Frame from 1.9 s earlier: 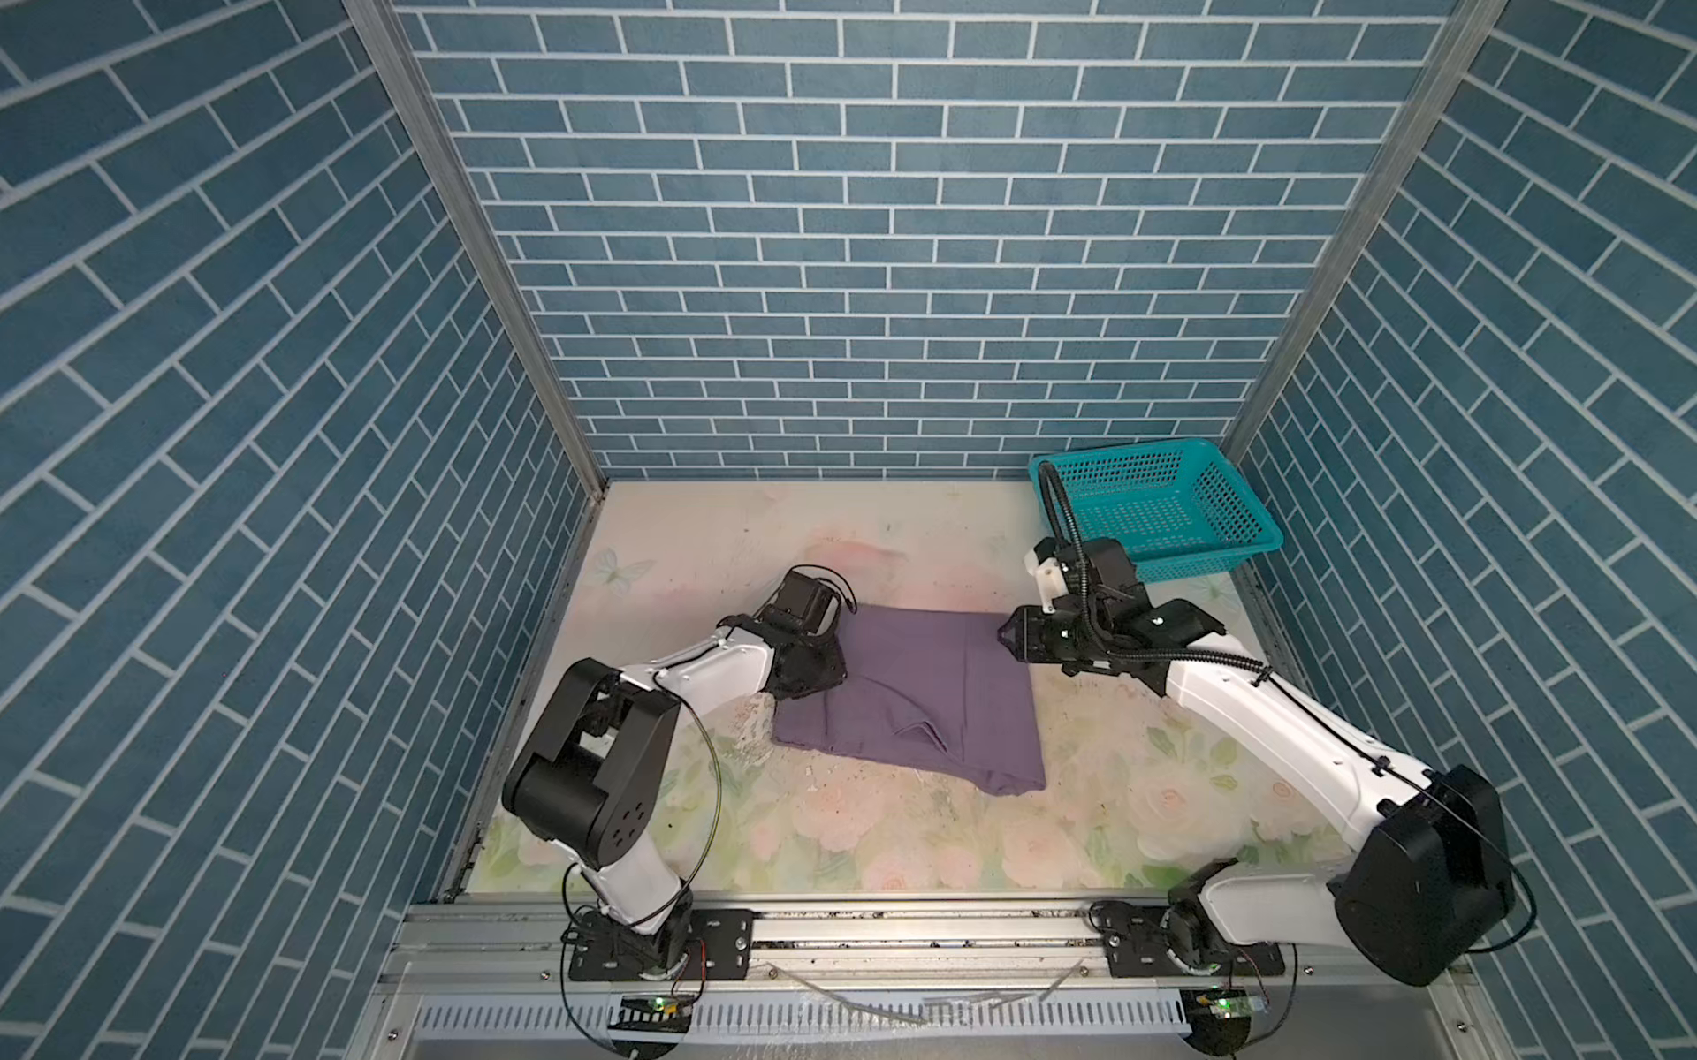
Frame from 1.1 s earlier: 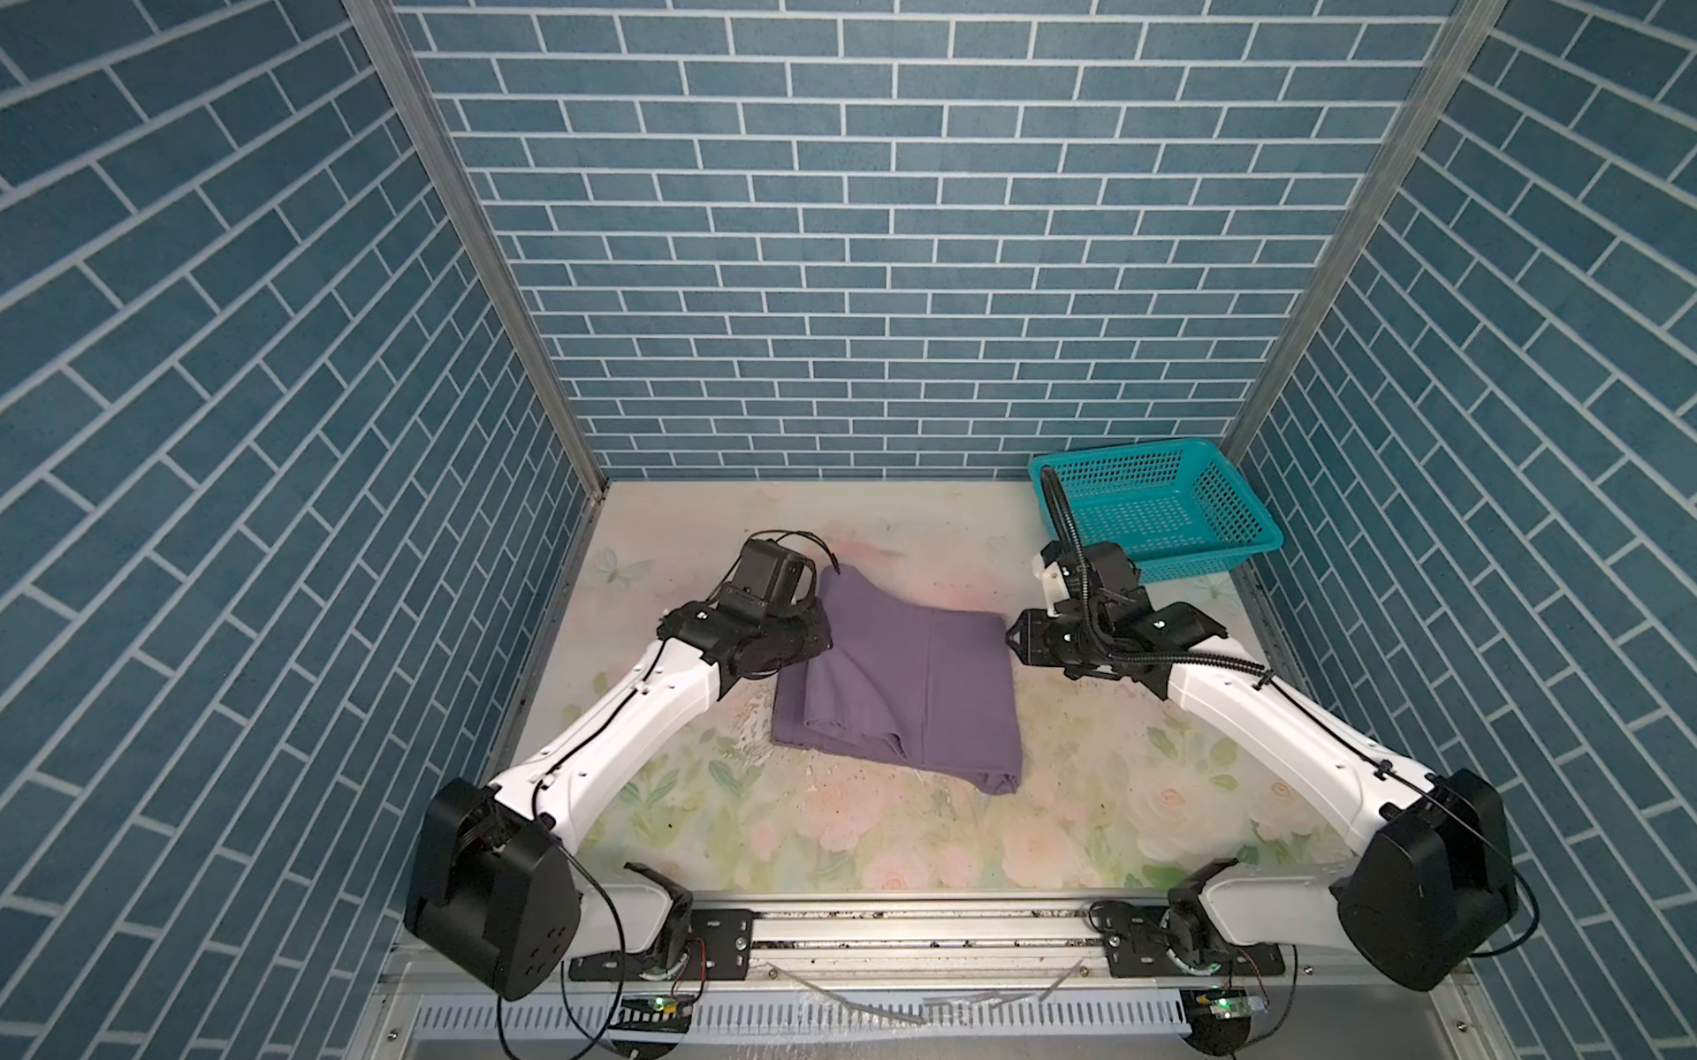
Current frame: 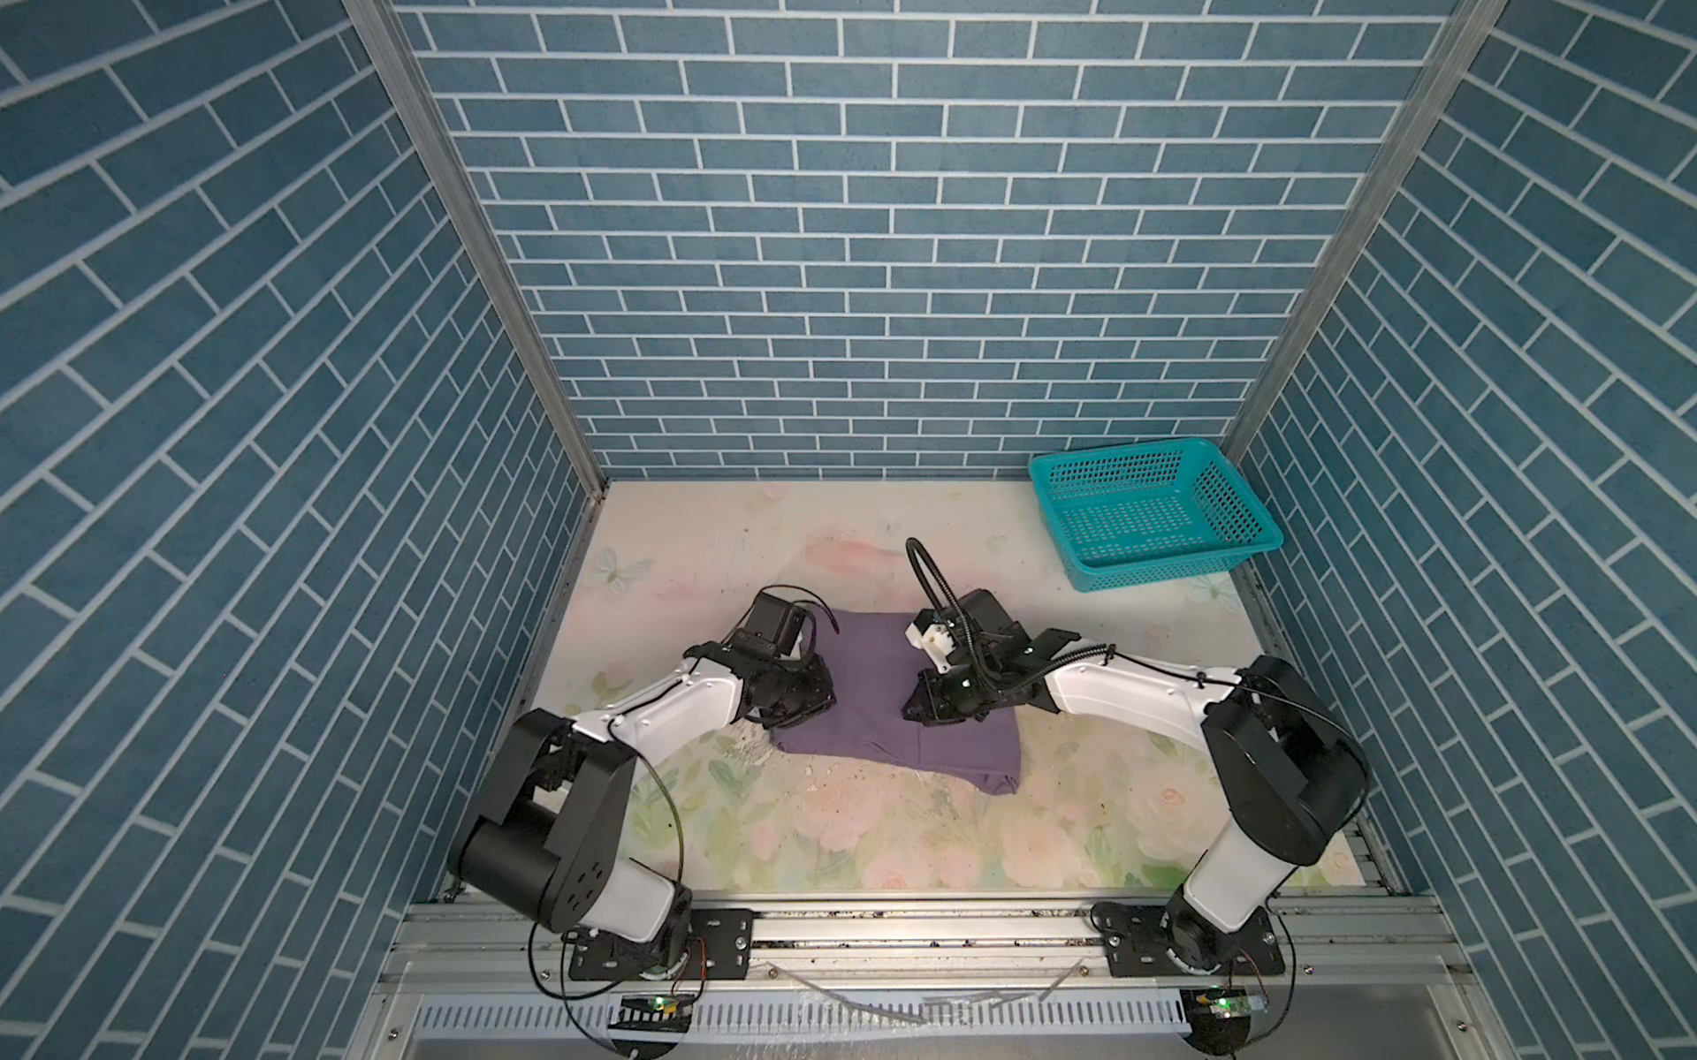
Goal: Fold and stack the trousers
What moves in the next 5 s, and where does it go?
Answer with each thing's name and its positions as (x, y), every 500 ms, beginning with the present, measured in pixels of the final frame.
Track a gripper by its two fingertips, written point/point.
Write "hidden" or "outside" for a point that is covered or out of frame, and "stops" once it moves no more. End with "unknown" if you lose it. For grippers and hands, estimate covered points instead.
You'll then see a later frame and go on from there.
purple folded trousers: (899, 692) (899, 692) (899, 692) (899, 692) (899, 692) (891, 689) (871, 684) (851, 678) stops
left gripper: (830, 700)/(814, 715) (845, 694)/(832, 708) (851, 690)/(840, 703) (824, 694)/(814, 706) (796, 697)/(788, 708) (773, 698)/(764, 709) (755, 695)/(745, 706) (737, 692)/(726, 702) (780, 677)/(766, 691) (815, 666)/(798, 680) (837, 662)/(819, 669)
right gripper: (901, 710)/(915, 721) (910, 704)/(922, 718) (925, 696)/(935, 713) (963, 680)/(970, 702) (1001, 664)/(1005, 691) (1011, 660)/(1015, 687) (980, 675)/(987, 695) (949, 689)/(960, 702) (966, 669)/(976, 687) (982, 658)/(992, 681) (998, 661)/(1007, 687)

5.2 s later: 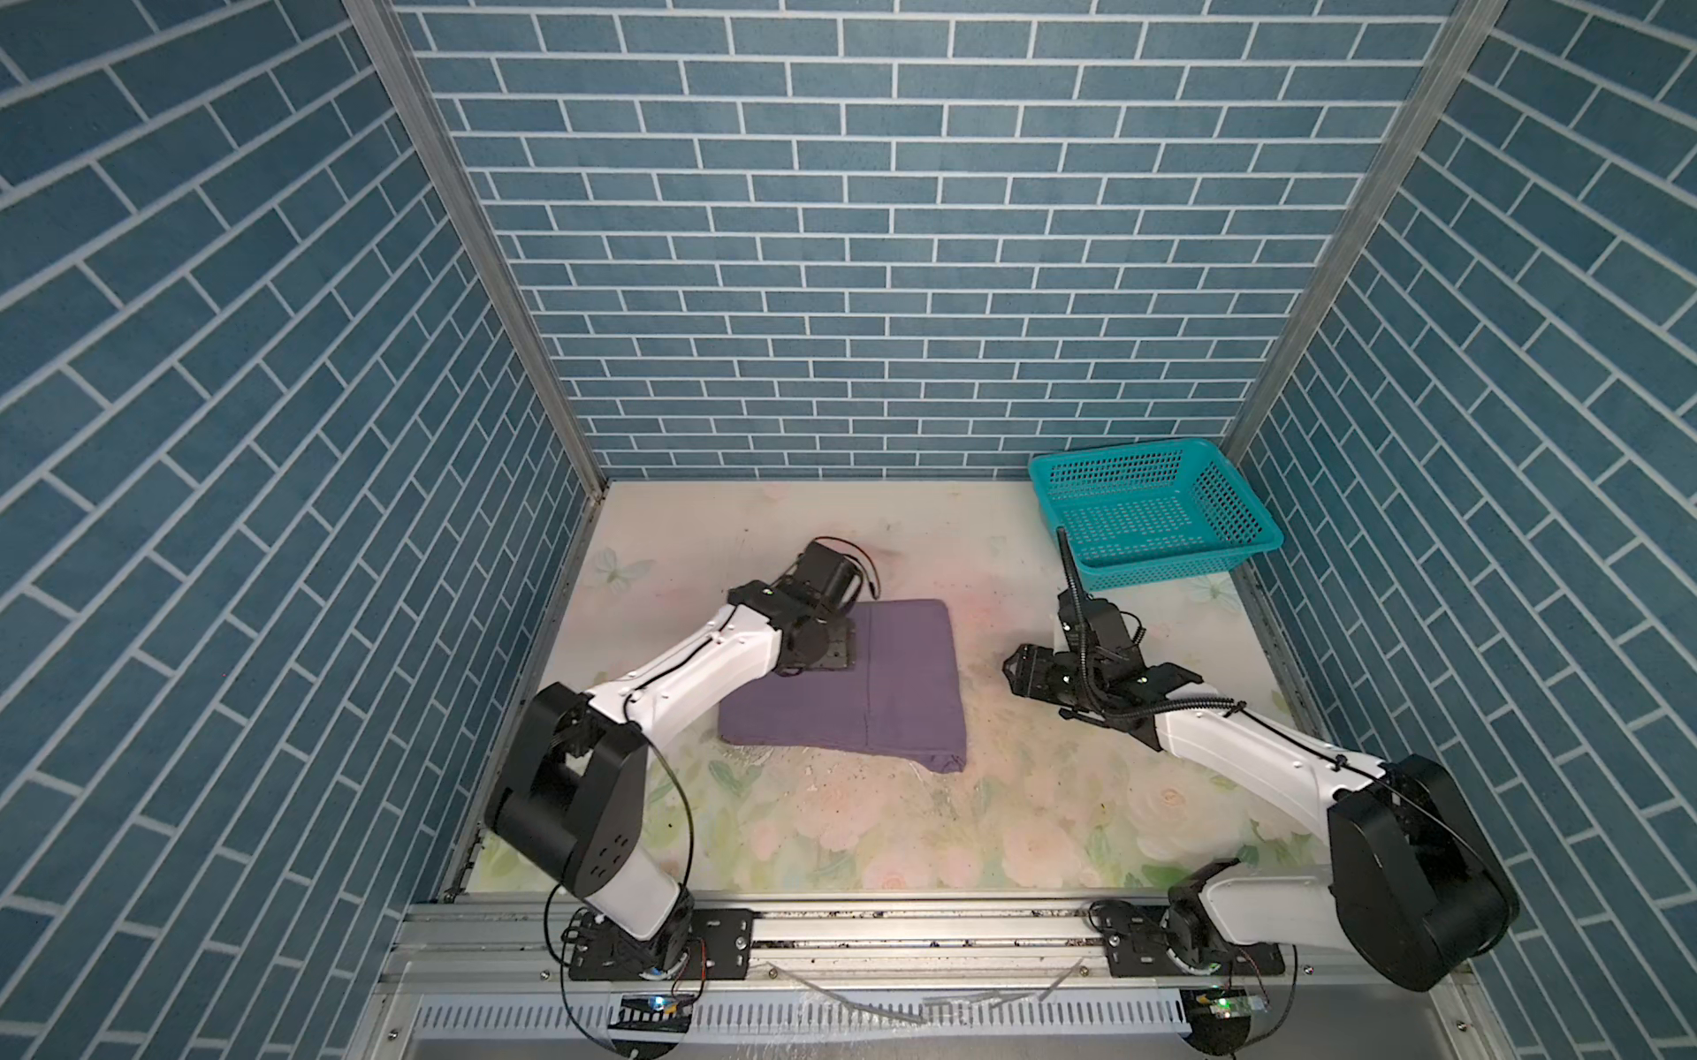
purple folded trousers: (846, 678) (846, 678) (836, 674) (802, 658) (788, 652) (788, 652) (788, 652) (781, 648) (765, 633) (756, 620) (756, 620)
left gripper: (846, 660)/(827, 665) (789, 673)/(772, 684) (749, 677)/(733, 689) (714, 663)/(700, 678) (703, 661)/(689, 678) (708, 668)/(692, 686) (702, 683)/(686, 700) (689, 685)/(674, 701) (669, 667)/(655, 683) (663, 638)/(649, 655) (700, 623)/(683, 643)
right gripper: (1005, 662)/(1013, 689) (1001, 668)/(1009, 695) (996, 668)/(1005, 694) (993, 670)/(1003, 692) (985, 672)/(996, 693) (973, 676)/(986, 694) (920, 674)/(931, 689) (886, 666)/(897, 676) (865, 645)/(876, 656) (867, 628)/(878, 640) (904, 629)/(915, 643)

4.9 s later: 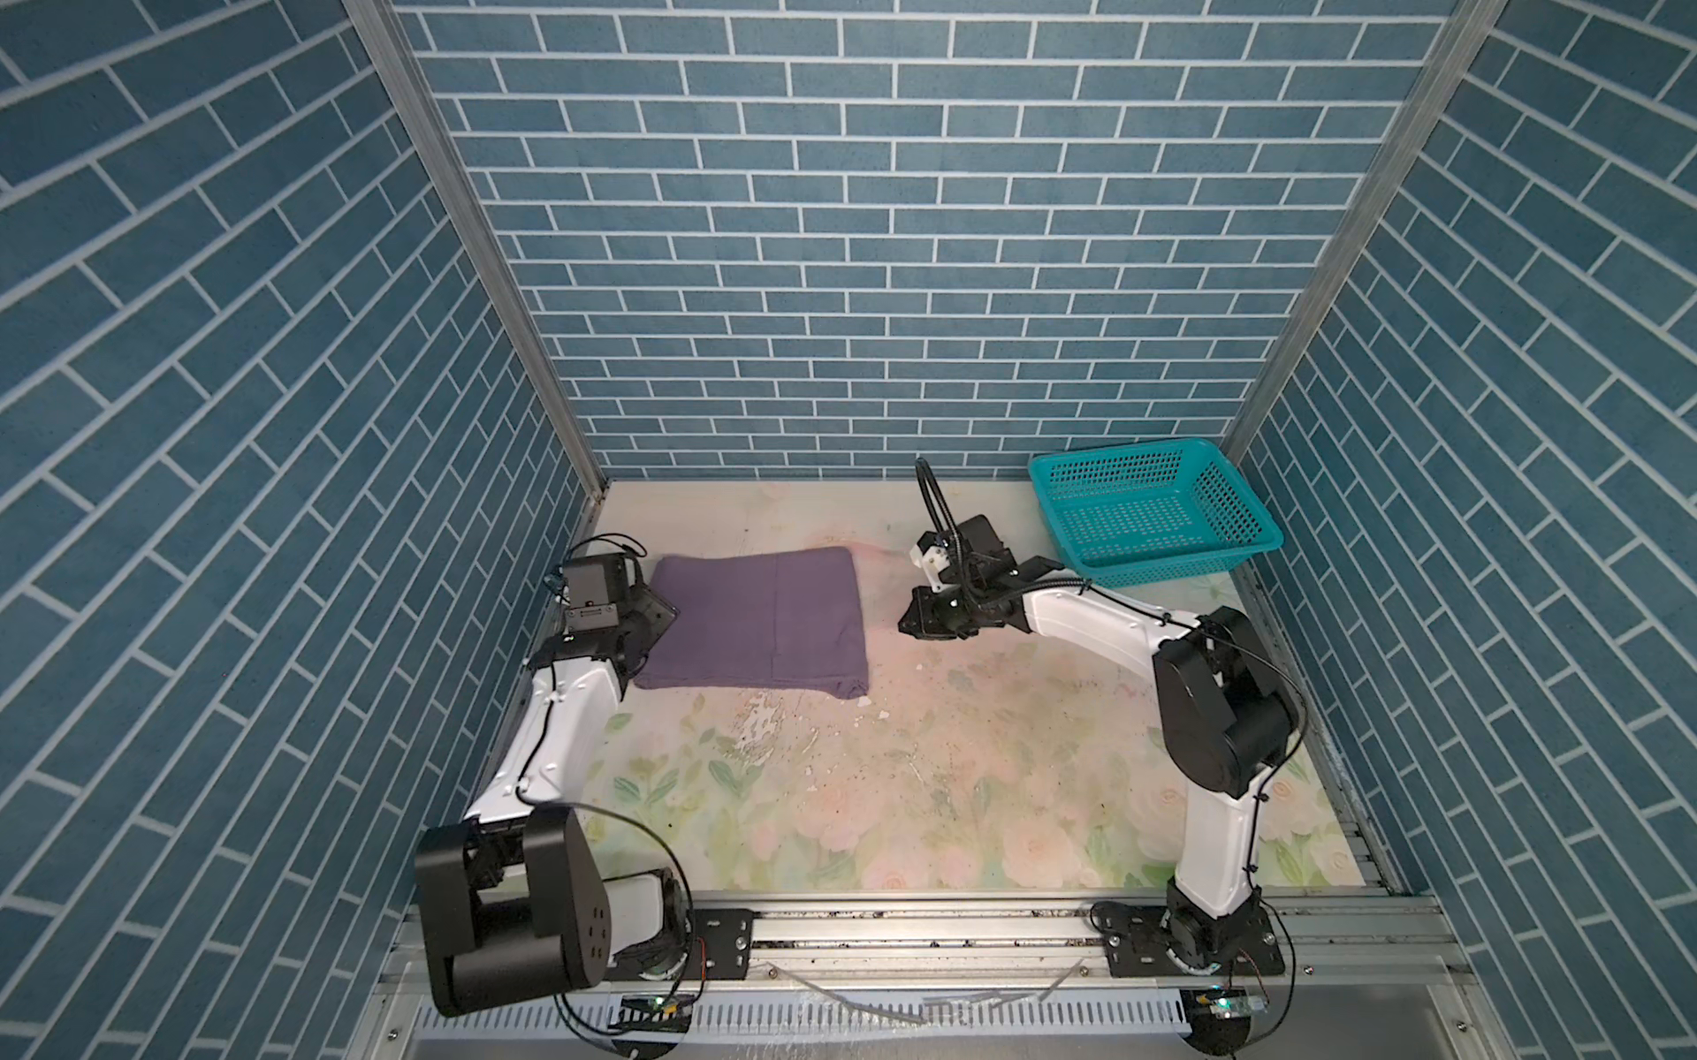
purple folded trousers: (756, 620) (756, 620) (753, 616) (740, 596) (732, 591) (729, 588) (729, 588) (720, 583) (687, 567) stops
left gripper: (674, 615)/(658, 636) (784, 650)/(765, 666) (797, 660)/(778, 673) (777, 633)/(758, 647) (788, 624)/(768, 639) (827, 620)/(807, 631) (847, 623)/(828, 626) (833, 597)/(815, 602) (796, 559)/(777, 567) (767, 567)/(749, 580) (738, 588)/(719, 602)
right gripper: (899, 623)/(909, 636) (917, 651)/(928, 664) (902, 658)/(915, 669) (891, 649)/(901, 662) (921, 645)/(934, 659) (976, 636)/(988, 656) (1032, 638)/(1037, 664) (1036, 644)/(1039, 670) (1034, 644)/(1037, 670) (1047, 637)/(1052, 667) (1062, 637)/(1066, 669)

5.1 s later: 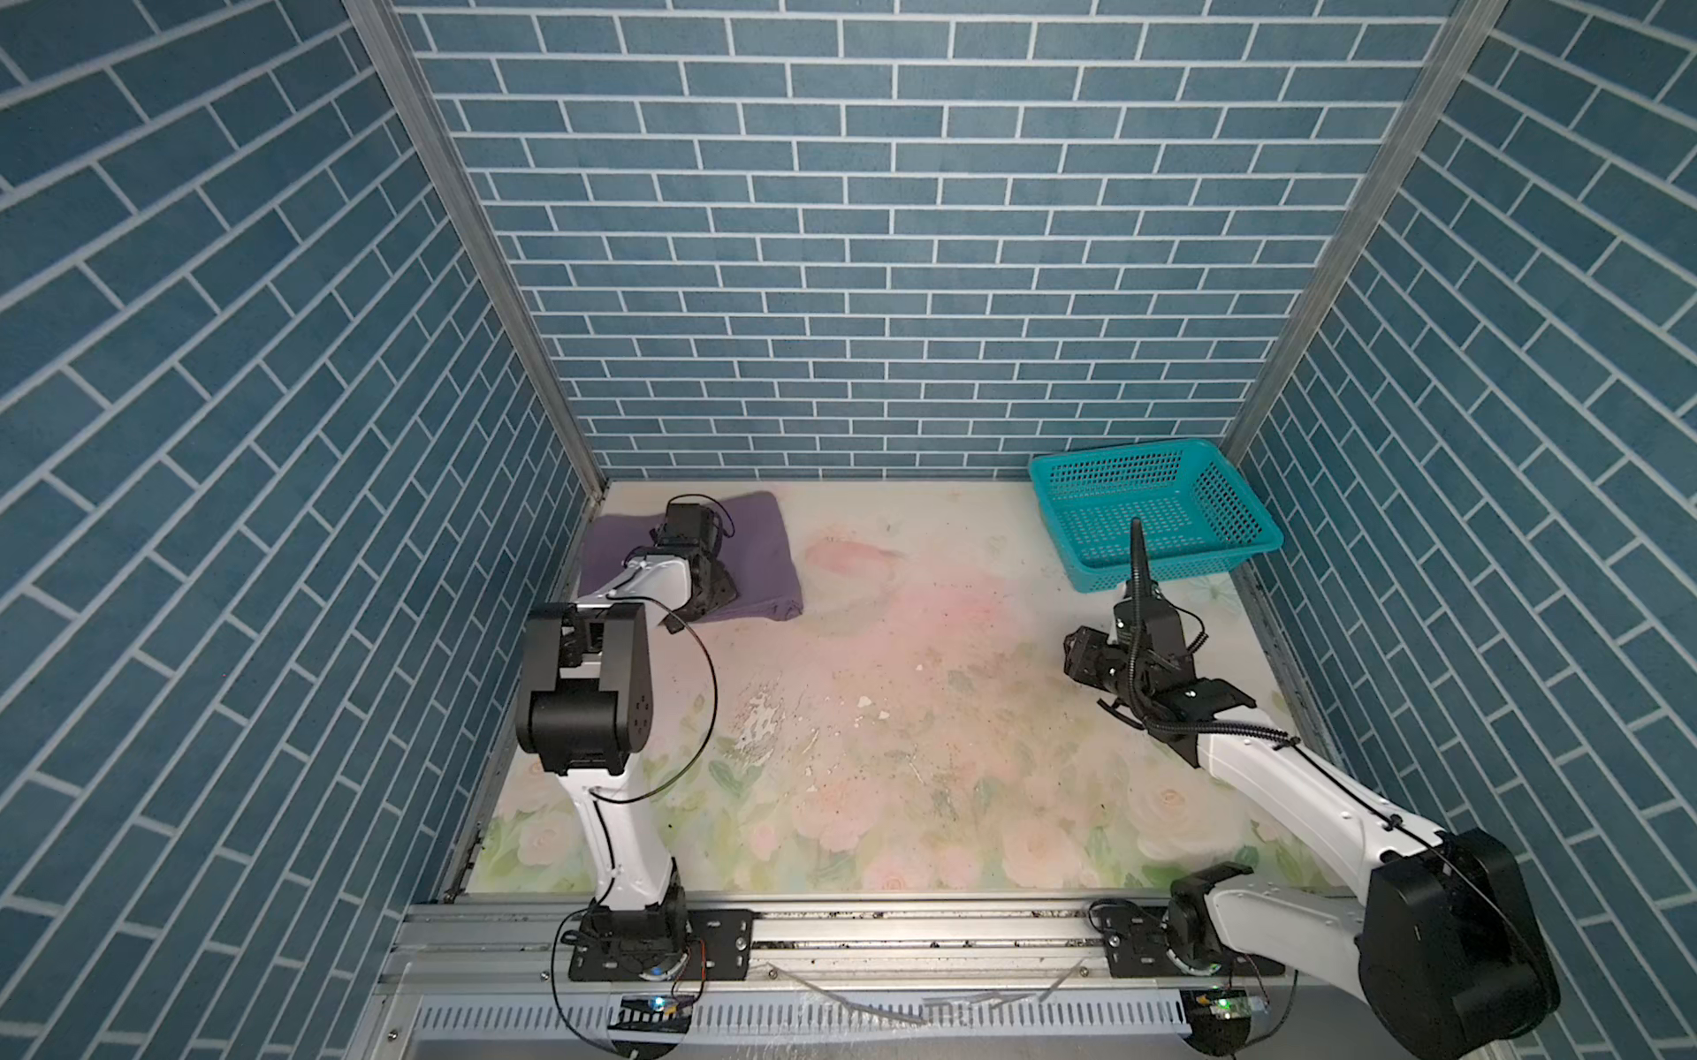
left gripper: (732, 596)/(713, 609) (726, 567)/(708, 580) (726, 564)/(708, 580) (697, 525)/(711, 551) (663, 578)/(688, 621) (653, 605)/(684, 659) (658, 613)/(689, 668) (665, 642)/(693, 684) (682, 639)/(703, 679) (697, 625)/(716, 673) (719, 612)/(729, 660)
right gripper: (1066, 639)/(1069, 670) (1058, 652)/(1058, 678) (1055, 641)/(1055, 668) (1093, 620)/(1095, 660) (1172, 603)/(1152, 658) (1169, 609)/(1148, 670) (1136, 625)/(1122, 682) (1130, 648)/(1123, 691) (1140, 651)/(1133, 690) (1145, 636)/(1135, 673) (1116, 623)/(1114, 662)

